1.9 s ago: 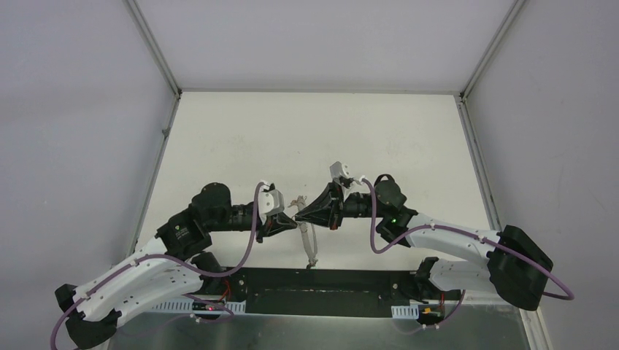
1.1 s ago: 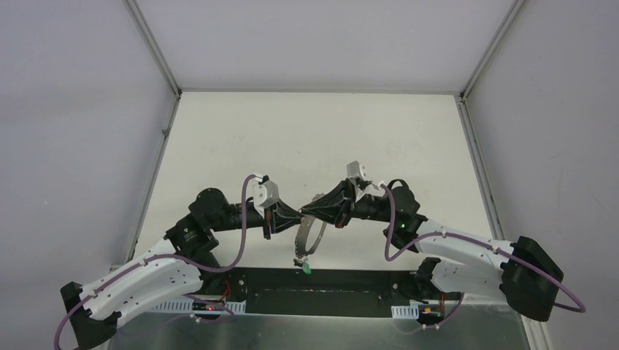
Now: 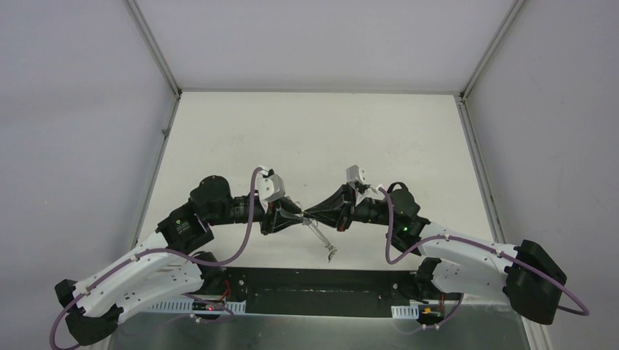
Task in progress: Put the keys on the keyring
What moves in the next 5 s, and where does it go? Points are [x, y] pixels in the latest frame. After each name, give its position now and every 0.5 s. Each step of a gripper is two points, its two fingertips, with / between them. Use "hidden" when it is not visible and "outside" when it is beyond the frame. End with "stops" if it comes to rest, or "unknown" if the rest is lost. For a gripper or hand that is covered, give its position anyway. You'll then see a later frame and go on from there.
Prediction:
large metal keyring: [310, 226] [307, 223] [308, 229] [311, 228] [311, 226] [308, 226] [300, 221] [293, 222] [290, 225] [291, 228] [291, 231]
key with green tag: [331, 254] [314, 258] [311, 271] [323, 265] [327, 258] [324, 254] [320, 251] [306, 255] [299, 263] [298, 267] [295, 268]
key with dark tag: [306, 221] [305, 221] [305, 221] hidden [304, 222] [301, 222] [295, 219] [285, 219] [281, 223] stops
robot's left gripper: [301, 211]/[303, 218] [304, 214]/[304, 214] [297, 209]/[300, 218] [303, 212]/[305, 219] [304, 214]/[305, 216] [303, 216]/[303, 216] [297, 213]/[297, 213] [290, 213]/[290, 213] [286, 218]/[286, 218] stops
robot's right gripper: [303, 213]/[303, 213] [303, 213]/[303, 213] [303, 213]/[303, 213] [303, 213]/[303, 213] [303, 213]/[303, 213] [304, 215]/[304, 210] [308, 223]/[310, 208] [298, 220]/[299, 209] [289, 216]/[289, 209] [287, 221]/[286, 217] [286, 219]/[286, 219]

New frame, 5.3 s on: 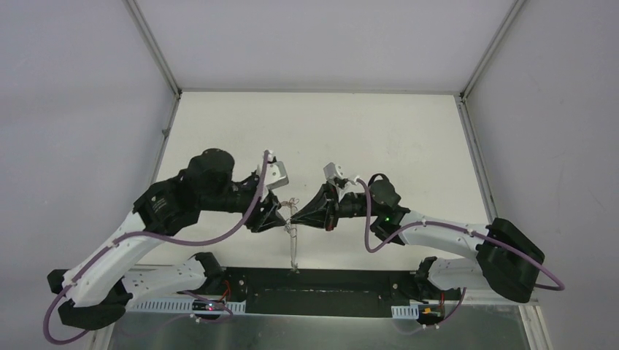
large metal keyring: [293, 233] [300, 221] [301, 220] [302, 219] [303, 219] [305, 218] [307, 217] [309, 216] [304, 218] [308, 217] [317, 209]
key with green tag: [295, 270] [297, 256] [300, 257] [303, 257] [306, 257] [309, 257] [311, 257] [313, 256] [292, 257] [290, 243] [300, 231]
key with red tag: [285, 204] [294, 188] [293, 188] [292, 189] [291, 189] [294, 189] [296, 188] [299, 187] [304, 188] [322, 190] hidden
key with dark tag: [288, 227] [298, 217] [298, 218] [299, 219] [299, 220] [302, 219] [305, 217] [307, 216] [303, 213] [308, 210] hidden
robot's left gripper: [282, 208]/[287, 221] [288, 208]/[291, 225] [299, 210]/[299, 212] [303, 210]/[304, 217] [301, 209]/[302, 223] [290, 210]/[290, 214] [302, 211]/[302, 212] [305, 210]/[305, 210] [289, 202]/[293, 218] [268, 197]/[284, 223] [276, 199]/[297, 209]
robot's right gripper: [290, 219]/[290, 219] [299, 207]/[299, 207] [300, 206]/[300, 206] [300, 206]/[300, 206] [301, 204]/[301, 204] [303, 203]/[303, 203] [303, 203]/[303, 203] [303, 203]/[303, 203] [305, 200]/[305, 200] [311, 201]/[311, 201] [326, 194]/[326, 194]

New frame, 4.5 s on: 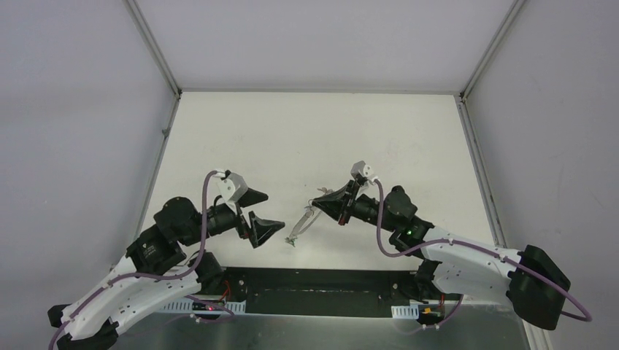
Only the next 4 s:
large metal keyring: [309, 217] [318, 208] [322, 202] stops
key with green tag: [290, 242] [300, 230] [299, 220] [295, 217] stops
key with red tag: [324, 190] hidden [345, 182] stops
key with dark tag: [309, 210] hidden hidden [281, 205] stops
robot's left gripper: [268, 196]/[284, 221] [276, 199]/[298, 208] [273, 194]/[295, 199] [256, 184]/[283, 186] [216, 181]/[244, 177] [217, 179]/[244, 179] [223, 166]/[250, 170] [230, 162]/[256, 166] [229, 168]/[254, 171]
robot's right gripper: [313, 201]/[313, 201] [326, 191]/[326, 191] [337, 166]/[351, 165] [367, 159]/[390, 159] [393, 178]/[420, 180] [396, 180]/[423, 182] [396, 172]/[423, 173] [401, 168]/[427, 172] [401, 167]/[427, 171]

